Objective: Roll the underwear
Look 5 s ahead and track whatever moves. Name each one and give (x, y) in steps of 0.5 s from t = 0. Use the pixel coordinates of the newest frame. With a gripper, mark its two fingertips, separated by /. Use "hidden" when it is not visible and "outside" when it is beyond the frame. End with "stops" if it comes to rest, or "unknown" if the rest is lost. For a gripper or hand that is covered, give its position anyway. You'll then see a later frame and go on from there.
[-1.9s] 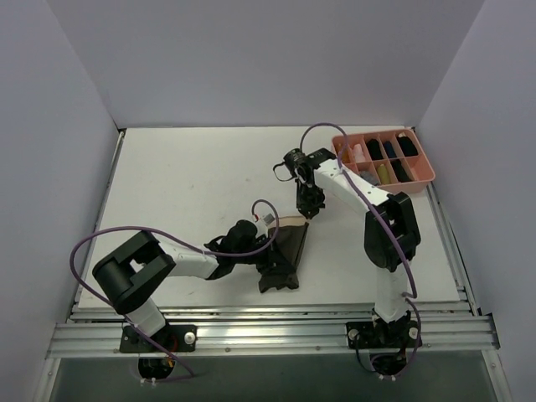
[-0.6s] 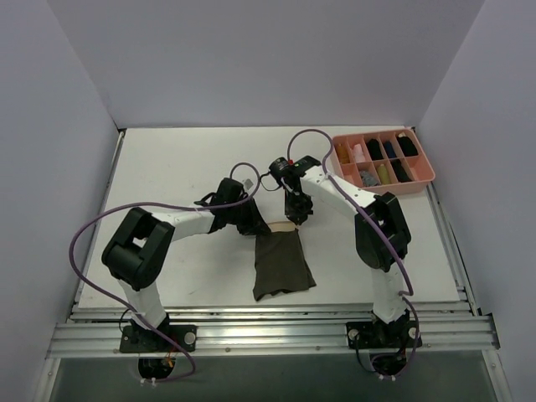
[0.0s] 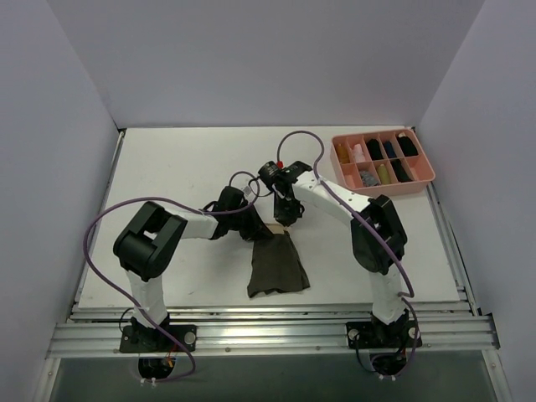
dark olive underwear with beige waistband: (276, 262) (269, 263) (267, 263) (263, 264) (261, 265) (260, 265) (260, 264) stops
robot's left gripper: (272, 234)/(272, 234) (272, 235)/(272, 235) (272, 235)/(272, 235) (263, 240)/(267, 236) (249, 248)/(254, 243) (234, 239)/(240, 235) (244, 236)/(246, 234) (247, 233)/(247, 233) (248, 233)/(248, 233) (240, 237)/(242, 235) (236, 217)/(241, 213)
robot's right gripper: (285, 225)/(288, 225) (261, 227)/(264, 227) (257, 225)/(262, 226) (258, 225)/(261, 225) (256, 223)/(259, 223) (255, 223)/(258, 223) (255, 224)/(258, 224) (251, 225)/(254, 225) (249, 227)/(251, 228) (245, 225)/(252, 226) (248, 219)/(256, 219)

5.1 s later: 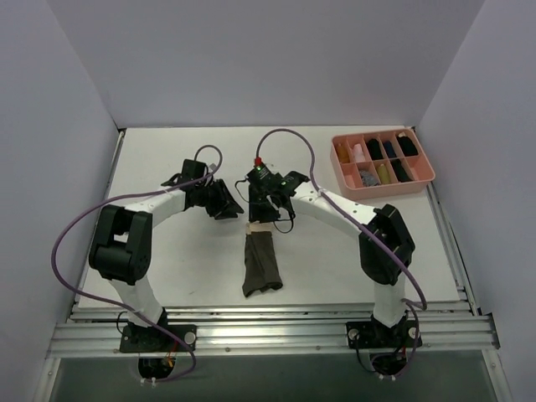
dark olive underwear with beige waistband: (260, 260) (260, 260) (260, 260) (260, 263) (260, 267) (259, 270) (259, 270) (259, 270) (250, 271) stops
robot's left gripper: (238, 215)/(243, 211) (242, 221)/(247, 217) (247, 225)/(253, 220) (248, 229)/(250, 228) (243, 236)/(243, 236) (234, 241)/(234, 241) stops
robot's right gripper: (251, 221)/(260, 222) (257, 260)/(266, 258) (258, 266)/(267, 263) (263, 260)/(273, 257) (256, 271)/(265, 268) (259, 280)/(268, 275) (265, 285)/(272, 280) (267, 279)/(270, 277) (251, 285)/(253, 283) (254, 275)/(256, 273) (252, 272)/(255, 270)

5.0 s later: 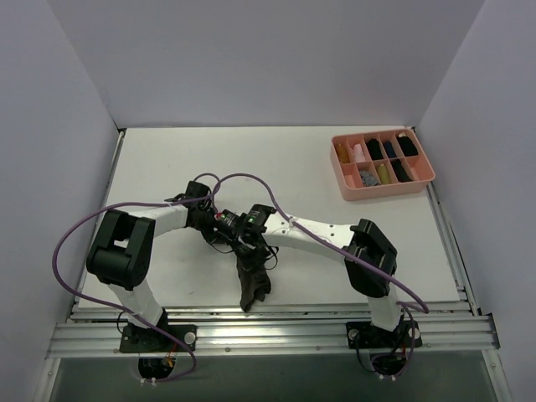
dark olive underwear with beige waistband: (250, 271) (247, 272) (241, 272) (239, 272) (239, 272) (240, 271) (240, 271) (240, 268) stops
robot's left gripper: (234, 242)/(234, 242) (234, 241)/(234, 241) (234, 239)/(234, 239) (234, 238)/(234, 238) (221, 233)/(227, 228) (207, 235)/(213, 231) (234, 266)/(238, 263) (234, 282)/(237, 280) stops
robot's right gripper: (252, 272)/(254, 270) (244, 288)/(247, 286) (234, 287)/(237, 286) (223, 287)/(229, 284) (222, 262)/(230, 259) (243, 233)/(250, 232) (244, 239)/(250, 238) (246, 234)/(252, 234) (246, 233)/(252, 233) (238, 238)/(243, 238) (237, 238)/(241, 237)

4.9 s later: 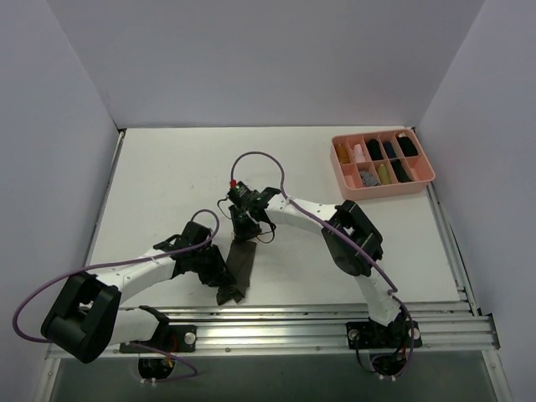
dark olive underwear with beige waistband: (239, 267) (239, 260) (243, 259) (254, 254) (265, 249) (267, 248) (255, 252) (242, 264) (240, 267) (240, 267) (240, 249)
robot's left gripper: (232, 283)/(235, 281) (232, 288)/(235, 286) (230, 286)/(233, 284) (225, 256)/(228, 254) (262, 261)/(264, 260) (257, 271)/(258, 271) (234, 272)/(236, 271) (223, 237)/(225, 236) (226, 231)/(227, 230) (234, 249)/(235, 248) (239, 231)/(241, 230)
robot's right gripper: (237, 240)/(242, 239) (237, 233)/(241, 232) (247, 233)/(252, 233) (272, 230)/(278, 230) (277, 206)/(283, 206) (268, 210)/(274, 208) (266, 223)/(272, 221) (268, 263)/(274, 262) (258, 254)/(264, 253) (255, 299)/(259, 298) (253, 296)/(256, 295)

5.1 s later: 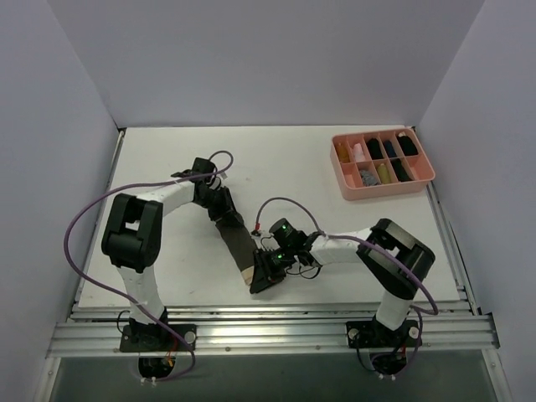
robot's left gripper: (239, 226)/(242, 224) (229, 221)/(232, 219) (227, 224)/(230, 223) (213, 216)/(216, 215) (223, 254)/(227, 251) (236, 265)/(243, 258) (241, 278)/(249, 268) (248, 278)/(255, 267) (240, 280)/(248, 269) (242, 280)/(249, 267) (238, 278)/(245, 264)
robot's right gripper: (251, 291)/(255, 291) (242, 269)/(247, 268) (243, 266)/(247, 265) (258, 279)/(262, 278) (253, 253)/(262, 250) (265, 255)/(278, 252) (261, 266)/(268, 265) (260, 268)/(263, 268) (260, 266)/(263, 266) (257, 262)/(259, 262) (255, 262)/(258, 263)

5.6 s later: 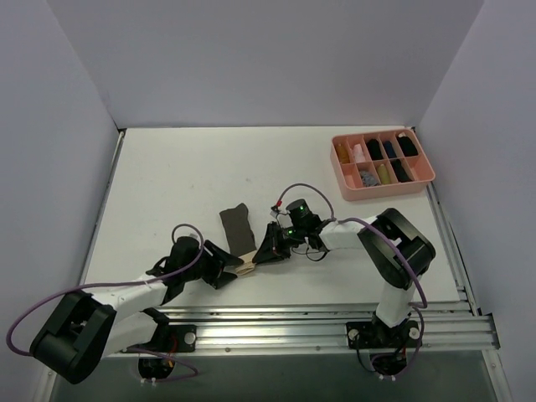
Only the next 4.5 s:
dark olive underwear with beige waistband: (240, 238) (240, 238) (240, 237) (242, 239) (244, 239) (246, 240) stops
robot's left gripper: (236, 274)/(242, 260) (236, 273)/(242, 260) (239, 265)/(240, 259) (239, 267)/(239, 266) (237, 260)/(238, 259) (237, 267)/(238, 265) (237, 266)/(238, 264) (236, 265)/(237, 263) (228, 255)/(231, 249) (214, 251)/(219, 244)
robot's right gripper: (253, 260)/(255, 261) (252, 260)/(254, 261) (252, 260)/(254, 262) (254, 257)/(261, 259) (248, 278)/(258, 265) (243, 269)/(250, 252) (238, 277)/(244, 259) (240, 272)/(242, 264) (240, 266)/(242, 262) (241, 263)/(243, 260)

